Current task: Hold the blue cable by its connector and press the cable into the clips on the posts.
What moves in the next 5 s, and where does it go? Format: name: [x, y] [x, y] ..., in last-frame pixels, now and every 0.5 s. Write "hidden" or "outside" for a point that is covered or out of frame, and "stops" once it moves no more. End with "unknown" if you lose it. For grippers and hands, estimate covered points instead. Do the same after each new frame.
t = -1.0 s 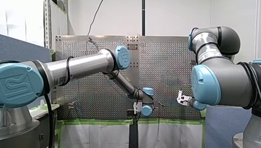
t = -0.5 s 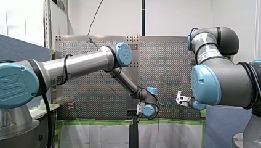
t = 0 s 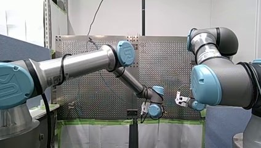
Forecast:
robot's left gripper: [161, 109] [163, 109] [164, 108] [164, 108] [166, 103] [163, 92] [159, 86] [155, 81] [151, 73] [148, 66] [144, 64]
robot's right gripper: [182, 100] [181, 100] [181, 100] [181, 100] [181, 101] [181, 101] [180, 101] [180, 100] [178, 100] [178, 101] [178, 97]

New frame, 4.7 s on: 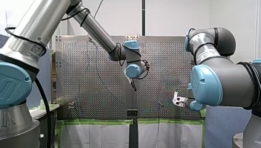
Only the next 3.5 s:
blue cable: [122, 102] [123, 101] [124, 99] [125, 97] stops
robot's left gripper: [146, 64] [143, 71] [136, 83] [129, 92] [126, 96] stops
robot's right gripper: [179, 100] [178, 94] [178, 88] [176, 81] stops

